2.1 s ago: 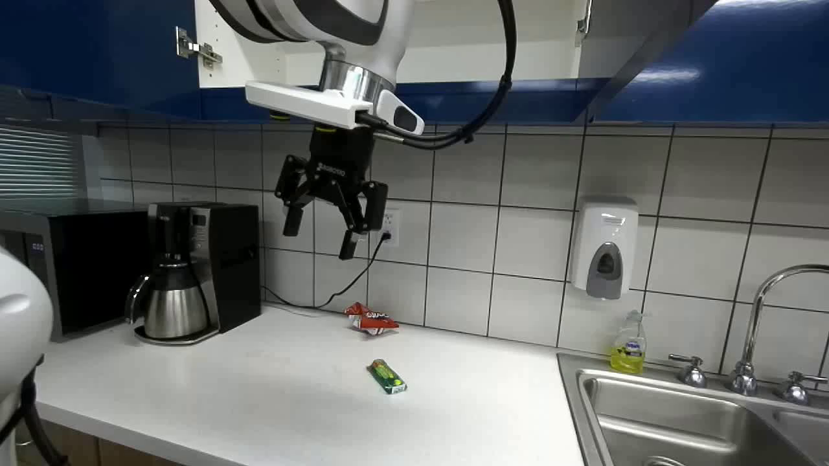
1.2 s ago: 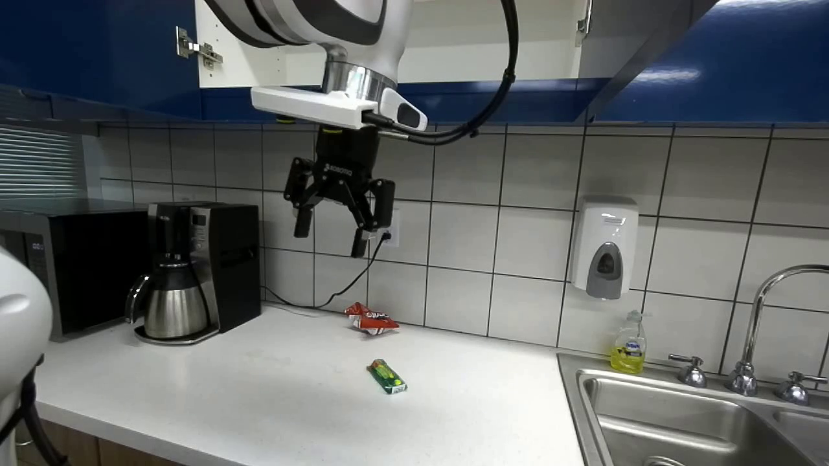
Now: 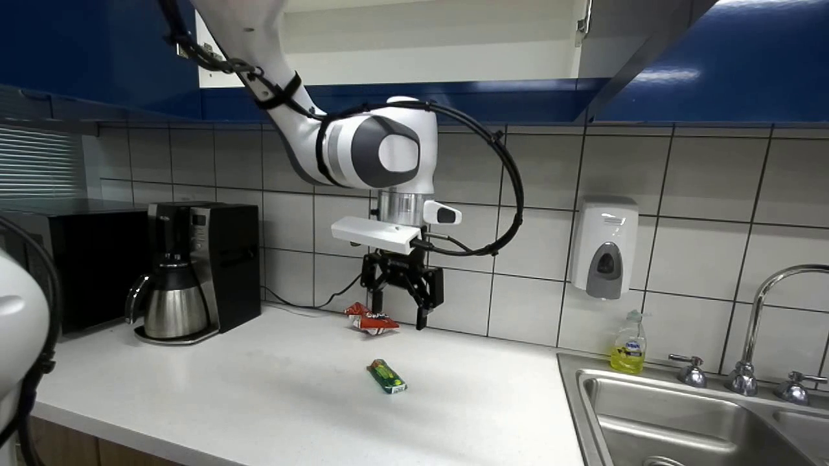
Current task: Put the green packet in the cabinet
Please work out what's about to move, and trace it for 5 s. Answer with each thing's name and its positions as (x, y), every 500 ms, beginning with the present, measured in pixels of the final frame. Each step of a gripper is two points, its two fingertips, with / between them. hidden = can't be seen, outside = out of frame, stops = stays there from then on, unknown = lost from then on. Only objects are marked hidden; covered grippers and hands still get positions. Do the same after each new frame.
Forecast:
gripper: (421, 326)/(378, 313) (412, 350)/(374, 335) (408, 359)/(373, 346) (410, 368)/(377, 356) (407, 376)/(375, 363) (407, 375)/(376, 362) (407, 376)/(376, 362) (407, 378)/(375, 364) (409, 376)/(376, 364) (410, 372)/(372, 367) (414, 367)/(375, 370)

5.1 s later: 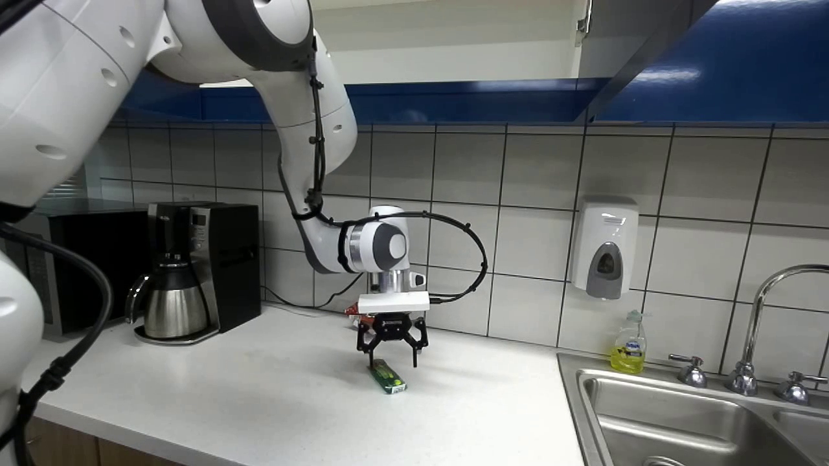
green packet: (386, 377) (386, 377) (386, 377) (386, 377) (386, 377) (386, 376) (387, 376) (387, 375) (389, 367) (391, 358) (380, 355)
gripper: (413, 366)/(374, 370) (404, 364)/(366, 370) (404, 367)/(367, 374) (404, 370)/(368, 378) (405, 372)/(370, 380) (402, 376)/(373, 383) (394, 379)/(379, 383) (394, 379)/(379, 383) (397, 373)/(382, 377) (399, 361)/(384, 365) (390, 357)/(373, 358)

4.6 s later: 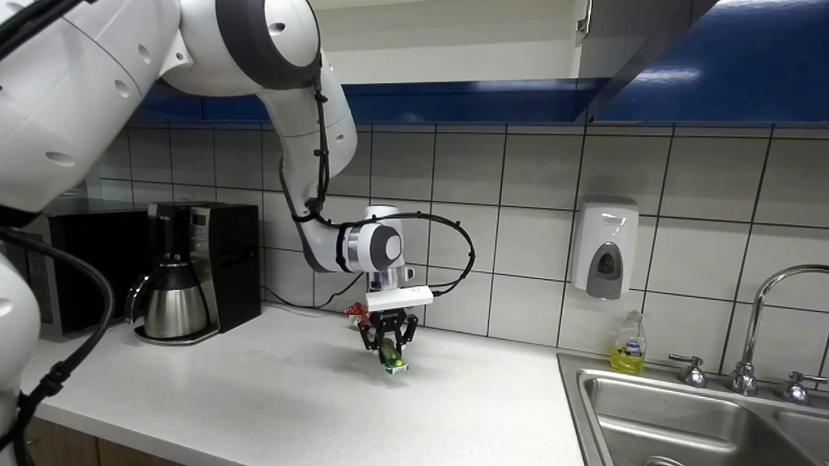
green packet: (391, 356) (377, 355) (362, 353) (348, 349) (335, 333) (321, 318) (319, 269) (320, 212) (321, 155) (318, 109) (320, 67)
gripper: (398, 360)/(383, 364) (387, 357)/(371, 357) (376, 357)/(360, 354) (360, 358)/(343, 354) (339, 363)/(321, 358) (332, 332)/(313, 328) (335, 266)/(317, 263) (334, 204)/(316, 202) (334, 159)/(316, 157) (330, 116)/(312, 114) (331, 75)/(314, 73)

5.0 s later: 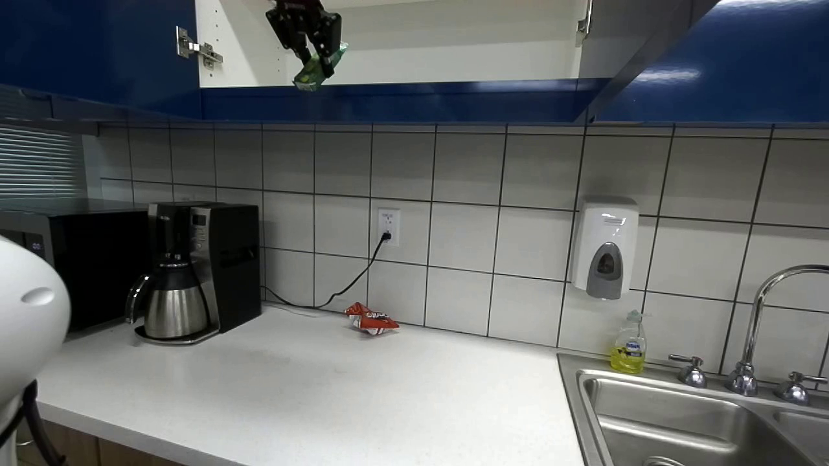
green packet: (320, 67) (332, 62) (346, 62) (359, 60) (369, 74) (367, 83) stops
gripper: (331, 75)/(314, 73) (342, 70)/(326, 67) (355, 74)/(340, 72) (367, 67)/(353, 64) (377, 83)/(364, 80) (387, 86)/(361, 80) (389, 79)/(360, 74) (385, 78)/(352, 73) (370, 78)/(333, 73) (352, 91)/(311, 85) (340, 161)/(300, 151)

